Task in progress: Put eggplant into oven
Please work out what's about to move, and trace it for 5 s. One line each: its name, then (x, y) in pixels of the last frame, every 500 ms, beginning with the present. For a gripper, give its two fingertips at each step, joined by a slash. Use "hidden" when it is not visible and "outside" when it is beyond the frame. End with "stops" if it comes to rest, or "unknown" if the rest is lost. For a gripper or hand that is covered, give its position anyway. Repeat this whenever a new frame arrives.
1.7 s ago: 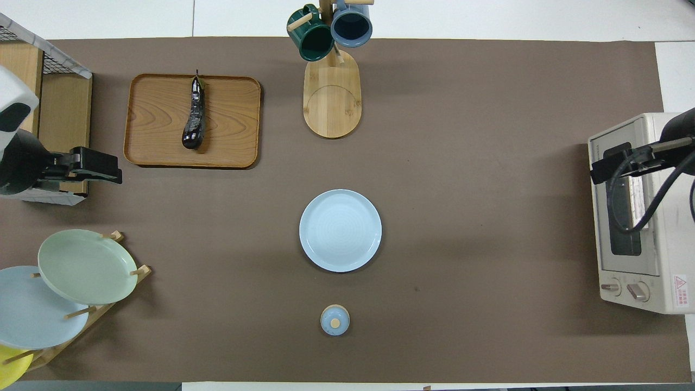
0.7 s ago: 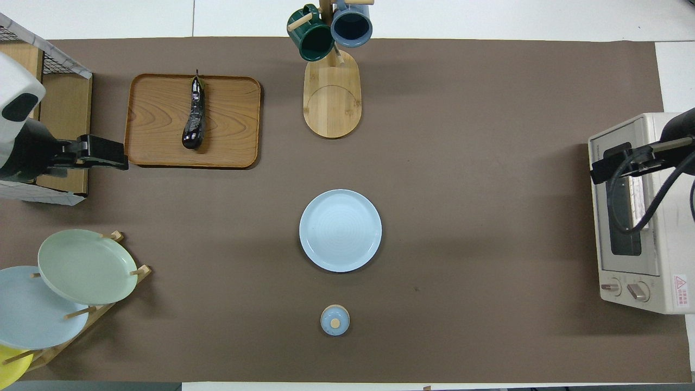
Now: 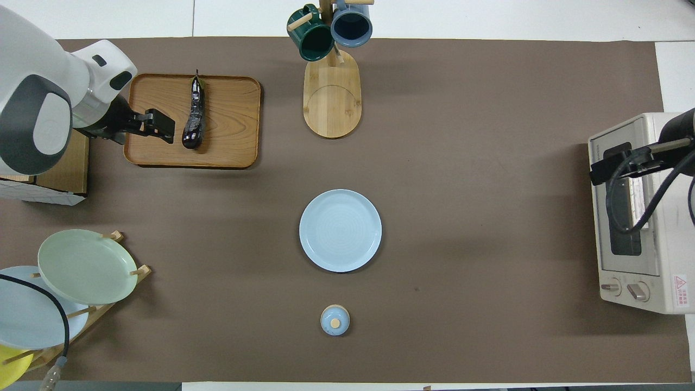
dark purple eggplant: (194, 114) (194, 114) (194, 114) (194, 114) (194, 114) (188, 118) (233, 161) (301, 206) (333, 219) stops
toaster oven door with glass window: (624, 198) (624, 198) (624, 198) (624, 198) (624, 198) (624, 198) (624, 198) (612, 198) (589, 200) (573, 202) (564, 204)
robot's left gripper: (167, 136)/(122, 137) (194, 131)/(155, 130) (209, 128)/(173, 123) (210, 132)/(178, 127) (204, 133)/(187, 130) (192, 134)/(173, 131) (241, 175)/(220, 174) (317, 232)/(297, 230) (343, 240)/(325, 238) (347, 236)/(328, 234) (328, 203)/(287, 204)
robot's right gripper: (653, 165)/(596, 177) (626, 176)/(607, 180) (621, 175)/(620, 175) (632, 187)/(632, 187) (633, 190)/(632, 190) (638, 192)/(638, 192) (636, 192)/(636, 192) (616, 193)/(616, 193) (573, 194)/(573, 194) (534, 195)/(534, 195) (519, 197)/(519, 197)

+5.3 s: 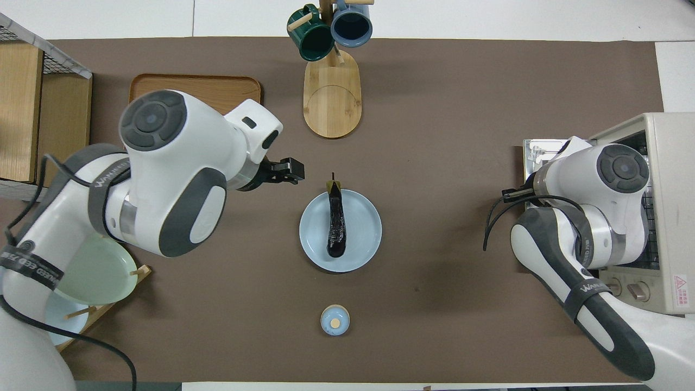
dark purple eggplant: (337, 220) (337, 220) (337, 220) (337, 220) (337, 220) (338, 219) (342, 217) (377, 200) (429, 185) (493, 181) hidden
light blue plate: (340, 230) (340, 230) (340, 230) (340, 230) (340, 230) (342, 230) (344, 227) (379, 211) (429, 198) (521, 194) (597, 189)
robot's left gripper: (291, 175)/(247, 180) (224, 149)/(180, 156) (148, 145)/(100, 151) (119, 167)/(65, 173) (120, 195)/(64, 200) (113, 184)/(55, 188) (114, 187)/(55, 191) stops
robot's right gripper: (516, 194)/(516, 194) (455, 191)/(447, 192) (331, 219)/(323, 219) (294, 227)/(282, 228) (302, 225)/(289, 227) (310, 227)/(298, 229) (307, 232)/(306, 232) (321, 228)/(320, 228) (384, 205)/(383, 205) (492, 190)/(491, 190) (563, 185)/(562, 185)

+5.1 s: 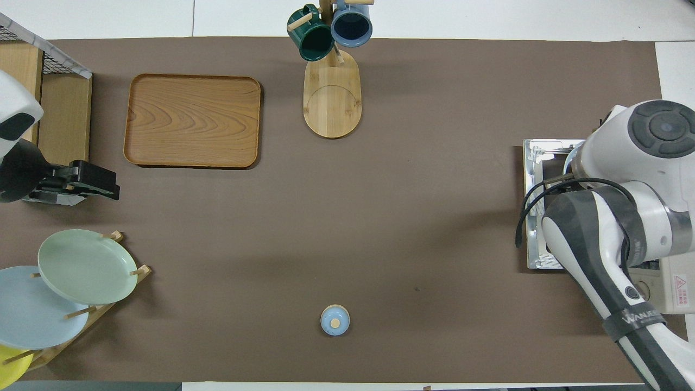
light blue plate: (607, 188) (616, 194) (625, 200) hidden hidden hidden (619, 204) stops
robot's right gripper: (569, 186)/(568, 186) (581, 201)/(580, 202) (590, 207)/(588, 207) (584, 203)/(577, 205) (538, 186)/(538, 186) (512, 188)/(511, 188) (510, 195)/(510, 195) (511, 195)/(511, 196) (514, 195)/(513, 195) (517, 195)/(516, 195) (520, 193)/(520, 193)

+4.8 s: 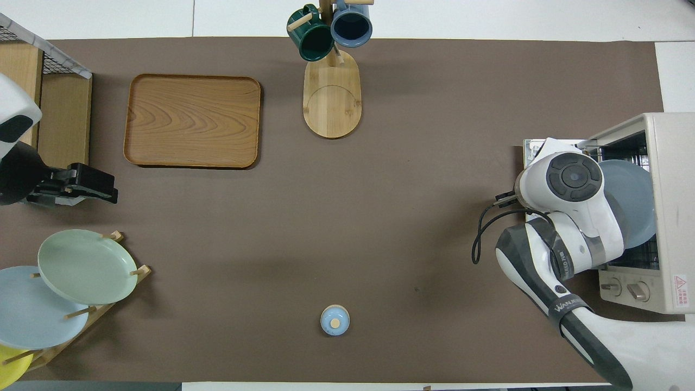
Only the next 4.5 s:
toaster oven door with glass window: (563, 204) (571, 202) (603, 199) (623, 198) stops
robot's right gripper: (519, 193)/(519, 194) (529, 185)/(528, 185) (577, 170)/(577, 170) (623, 170)/(623, 170) (623, 166)/(622, 166) (616, 174)/(601, 179) (623, 171)/(569, 186) (621, 170)/(565, 182) (623, 169)/(567, 180) (634, 166)/(577, 176)

